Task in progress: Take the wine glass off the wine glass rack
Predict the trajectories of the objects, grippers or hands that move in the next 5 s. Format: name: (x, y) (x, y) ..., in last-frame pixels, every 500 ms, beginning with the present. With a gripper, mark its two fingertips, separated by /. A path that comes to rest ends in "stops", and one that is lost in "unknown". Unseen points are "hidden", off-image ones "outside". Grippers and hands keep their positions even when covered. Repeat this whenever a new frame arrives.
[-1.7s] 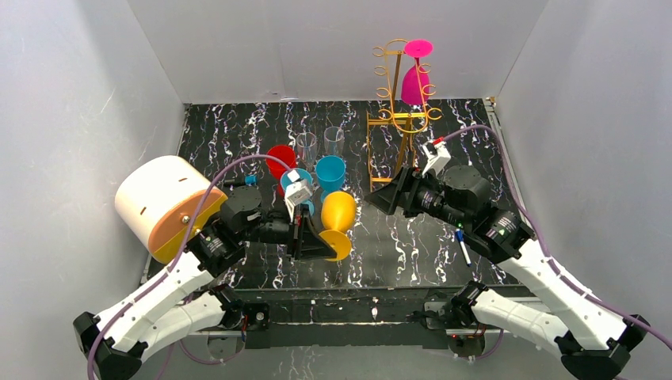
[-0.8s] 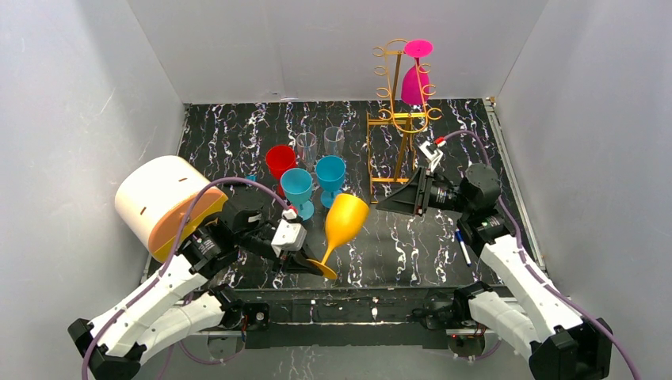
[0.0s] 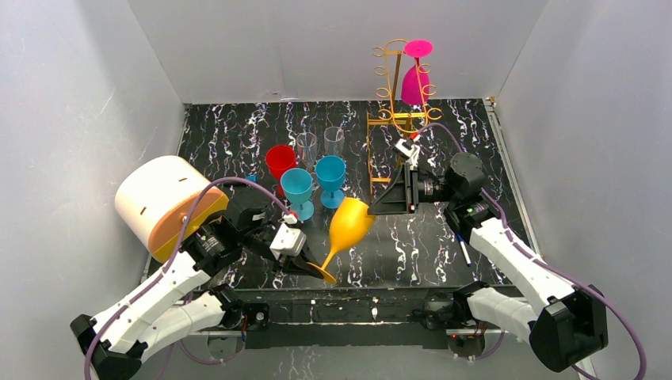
yellow wine glass: (346, 233) (349, 236) (349, 237) (350, 238) (350, 238) (350, 237) (351, 238) (351, 236) (345, 232) (341, 226) (335, 220)
robot's left gripper: (325, 275)/(324, 277) (325, 278)/(324, 279) (325, 278)/(324, 280) (324, 280)/(323, 282) (323, 279)/(322, 281) (325, 271)/(320, 284) (324, 257)/(318, 284) (313, 230)/(318, 267) (281, 203)/(311, 218) (256, 195)/(292, 199) (224, 180)/(261, 175)
robot's right gripper: (366, 210)/(365, 211) (363, 214)/(361, 215) (362, 213)/(361, 214) (359, 217)/(358, 217) (358, 219)/(358, 219) (358, 220)/(358, 220) (357, 220)/(357, 220) (351, 223)/(351, 223) (338, 226)/(338, 226) (333, 218)/(333, 218) (325, 210)/(325, 210)

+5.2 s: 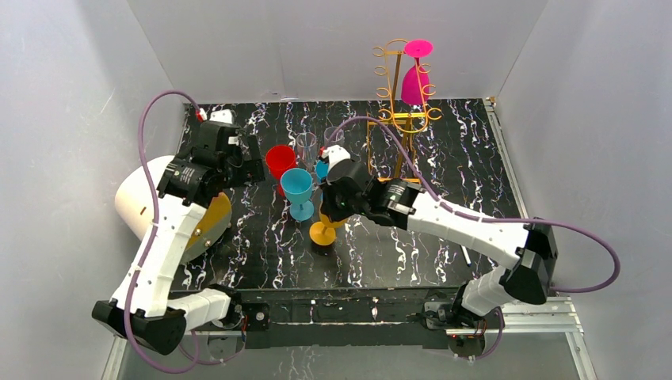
yellow wine glass: (331, 216) (326, 214) (321, 214) (314, 213) stops
robot's left gripper: (220, 178)/(258, 171) (202, 187)/(239, 174) (202, 189)/(238, 175) (195, 187)/(233, 174) (199, 183)/(236, 170) (208, 179)/(245, 168) (213, 178)/(250, 168) (213, 176)/(250, 167) (214, 176)/(250, 167) (218, 174)/(255, 166) (227, 173)/(263, 166)
robot's right gripper: (322, 209)/(322, 209) (317, 209)/(317, 209) (312, 212)/(312, 212) (303, 214)/(303, 214) (303, 213)/(303, 213) (300, 212)/(300, 212) (297, 212)/(297, 211) (298, 213)/(300, 212) (291, 213)/(298, 209) (315, 197)/(330, 189) (391, 230)/(418, 226)

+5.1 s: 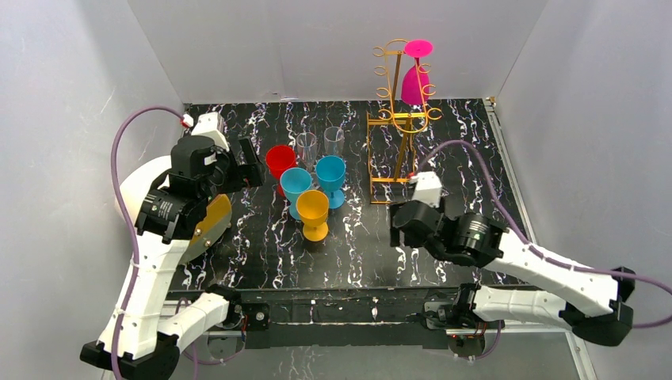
pink wine glass: (416, 78) (416, 78) (416, 78) (416, 78) (416, 78) (416, 78) (416, 78) (415, 77) (416, 75) (430, 70) (440, 70)
robot's left gripper: (227, 173)/(263, 166) (245, 167)/(278, 161) (253, 174)/(285, 169) stops
robot's right gripper: (392, 229)/(419, 226) (432, 206)/(456, 218) (456, 137)/(482, 149) (456, 71)/(481, 84) (425, 51)/(442, 62) (429, 35)/(440, 45) (424, 45)/(429, 51) (429, 47)/(430, 49) (427, 46)/(427, 46) (438, 42)/(438, 42) (449, 43)/(449, 43)

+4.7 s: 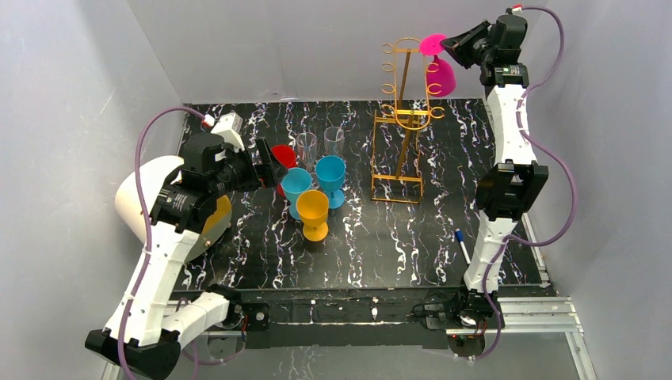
pink wine glass: (439, 69) (440, 70) (442, 69) (445, 65) (450, 64) (456, 65) (463, 69) (472, 81) (471, 129) (422, 182) (395, 202)
robot's left gripper: (255, 174)/(286, 169) (254, 174)/(285, 169) (254, 172)/(286, 167) (254, 171)/(285, 166) (254, 171)/(285, 167) (254, 172)/(286, 167) (255, 171)/(286, 166) (253, 170)/(284, 166) (253, 171)/(284, 167) (260, 172)/(290, 170) (283, 183)/(306, 184)
robot's right gripper: (444, 42)/(444, 42) (447, 43)/(447, 43) (450, 41)/(450, 41) (454, 38)/(454, 38) (456, 38)/(456, 38) (462, 41)/(462, 41) (466, 40)/(466, 40) (473, 53)/(473, 53) (475, 84)/(475, 84) (440, 146)/(440, 146) (417, 180)/(417, 180)

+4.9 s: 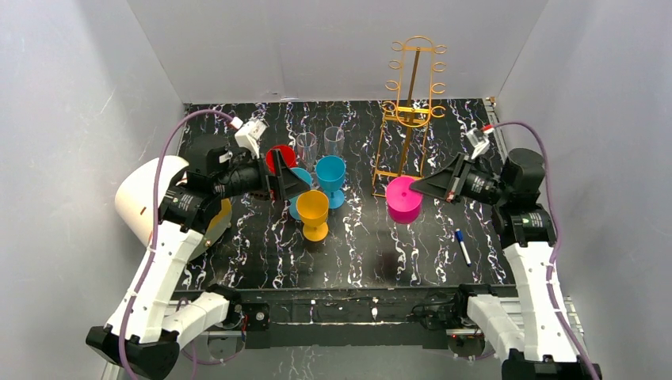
pink wine glass: (403, 200) (362, 209) (345, 210) (347, 206) (357, 206) (363, 203) (370, 201) stops
robot's left gripper: (288, 184)/(310, 187) (323, 201)/(335, 206) (329, 214)/(332, 216) (338, 214)/(339, 215) (352, 216)/(352, 217) (357, 212)/(359, 215) (363, 219)/(367, 221) (367, 211)/(368, 212) stops
robot's right gripper: (410, 184)/(410, 184) (362, 193)/(362, 193) (345, 197)/(345, 197) (351, 196)/(351, 196) (357, 199)/(360, 198) (364, 195)/(364, 195) (369, 191)/(369, 191) stops

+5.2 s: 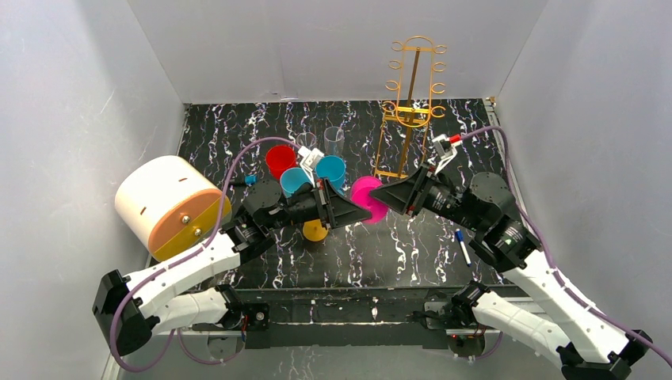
pink wine glass: (370, 199) (367, 205) (365, 211) (363, 215) (362, 220) (368, 225) (370, 225) (372, 224) (373, 227) stops
robot's left gripper: (372, 213)/(372, 213) (366, 230)/(367, 230) (356, 248)/(356, 249) (342, 259)/(342, 261) (345, 262)/(345, 264) (345, 265)/(344, 267) (345, 264)/(345, 266) (346, 262)/(345, 263) (345, 262)/(344, 264) (342, 259)/(341, 264) (341, 244)/(334, 277)
robot's right gripper: (369, 190)/(373, 188) (391, 171)/(409, 175) (386, 184)/(403, 190) (401, 182)/(404, 187) (396, 189)/(395, 189) (382, 191)/(382, 192) (378, 191)/(379, 193) (379, 196)/(379, 197) (375, 203)/(375, 204) stops

